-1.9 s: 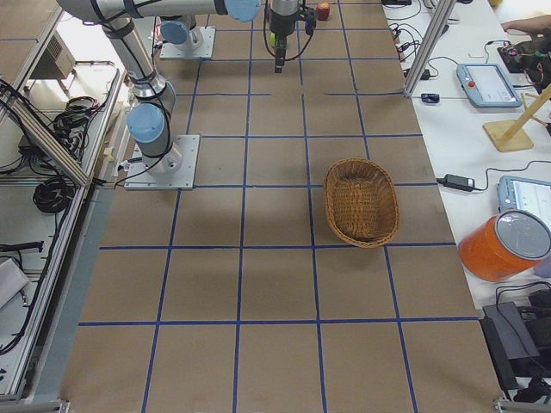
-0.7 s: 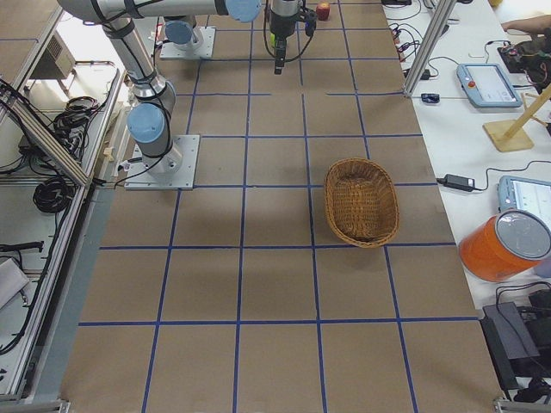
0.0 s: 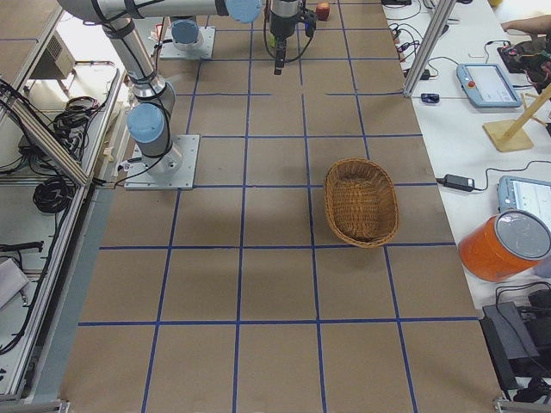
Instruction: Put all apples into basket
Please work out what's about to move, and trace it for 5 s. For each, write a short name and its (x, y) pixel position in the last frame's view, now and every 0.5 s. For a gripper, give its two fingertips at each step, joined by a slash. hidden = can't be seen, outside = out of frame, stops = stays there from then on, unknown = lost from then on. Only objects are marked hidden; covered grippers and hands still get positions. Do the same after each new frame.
green apple: (277, 40) (285, 41) (293, 43) (300, 47) (300, 66) (300, 85) (300, 88) stops
robot's left gripper: (280, 30)/(278, 40) (281, 35)/(279, 45) (288, 31)/(291, 40) (298, 47)/(306, 55) (295, 74)/(305, 82) (296, 77)/(308, 86) (302, 49)/(313, 60) (296, 6)/(299, 18) outside outside (276, 7)/(273, 15)
robot's right gripper: (278, 57)/(278, 74) (278, 58)/(278, 75) (279, 58)/(279, 76) (278, 62)/(277, 80) (282, 70)/(281, 87) (293, 82)/(292, 99) (299, 80)/(298, 98) (302, 71)/(298, 87) (299, 70)/(295, 84) (300, 76)/(297, 91) (303, 80)/(300, 94)

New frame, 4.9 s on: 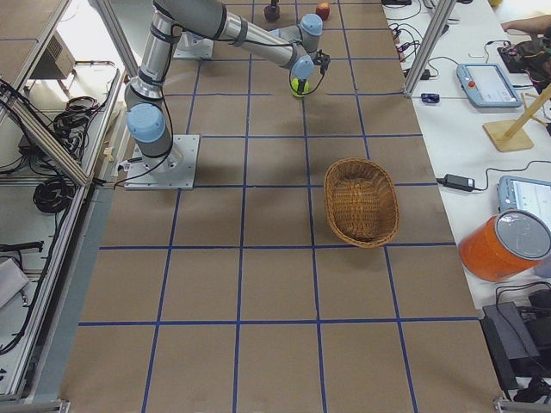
green apple: (300, 88) (313, 86) (327, 100) (343, 151) (352, 191) (354, 223) (357, 228) stops
dark purple apple: (272, 13) (273, 12) (278, 15) (292, 31) (299, 54) (299, 83) hidden hidden (299, 88) stops
robot's left gripper: (278, 3)/(275, 12) (275, 12)/(272, 20) (279, 11)/(277, 18) (296, 23)/(299, 31) (298, 60)/(307, 67) (296, 84)/(305, 90) (301, 66)/(312, 74) (316, 13)/(320, 23) outside outside/(325, 6) (327, 7)/(323, 16)
robot's right gripper: (302, 79)/(299, 94) (307, 79)/(304, 91) (334, 88)/(329, 101) (350, 137)/(349, 153) (357, 195)/(359, 214) (358, 212)/(361, 233) (358, 193)/(362, 214) (339, 120)/(344, 140) (311, 78)/(321, 94) (296, 76)/(306, 89) (291, 77)/(301, 90)

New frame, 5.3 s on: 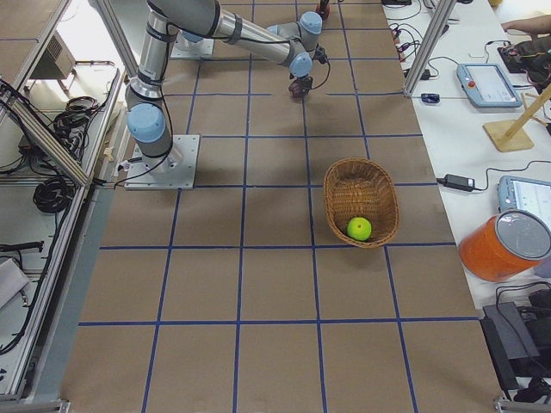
dark purple apple: (299, 88) (313, 101) (327, 114) (340, 133) (350, 188) (351, 195) (352, 201) (353, 207) stops
red apple: (322, 11) (314, 25) (307, 39) (300, 55) (297, 83) hidden hidden hidden (299, 87) stops
robot's left gripper: (326, 9)/(323, 16) (319, 5)/(319, 12) (307, 18)/(311, 26) (298, 54)/(306, 63) (296, 77)/(304, 86) (301, 66)/(310, 76) (291, 27)/(299, 38) outside outside stops
robot's right gripper: (292, 79)/(302, 93) (297, 85)/(306, 96) (315, 90)/(322, 102) (342, 130)/(346, 144) (350, 183)/(355, 199) (351, 199)/(356, 217) (349, 172)/(357, 191) (335, 116)/(343, 134) (316, 78)/(319, 95) (305, 70)/(305, 86) (301, 74)/(301, 89)

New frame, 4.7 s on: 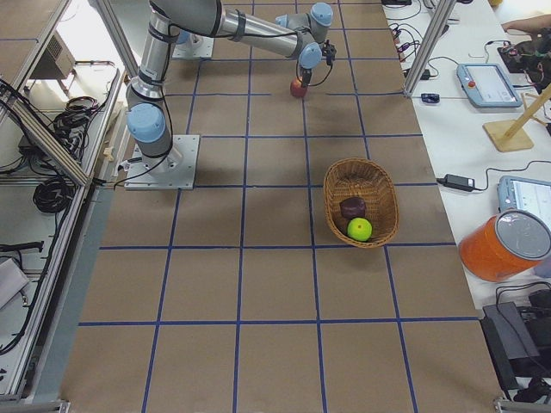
red apple: (299, 87) (299, 87) (299, 87) (313, 98) (333, 115) (345, 133) (345, 153) (346, 173) (345, 183) stops
robot's right gripper: (303, 71)/(302, 86) (300, 76)/(300, 91) (300, 79)/(299, 94) (309, 75)/(308, 88) (335, 92)/(335, 106) (348, 136)/(350, 151) (350, 165)/(353, 181) (348, 172)/(350, 189) (347, 174)/(349, 191) (344, 157)/(347, 177) (326, 97)/(326, 116)

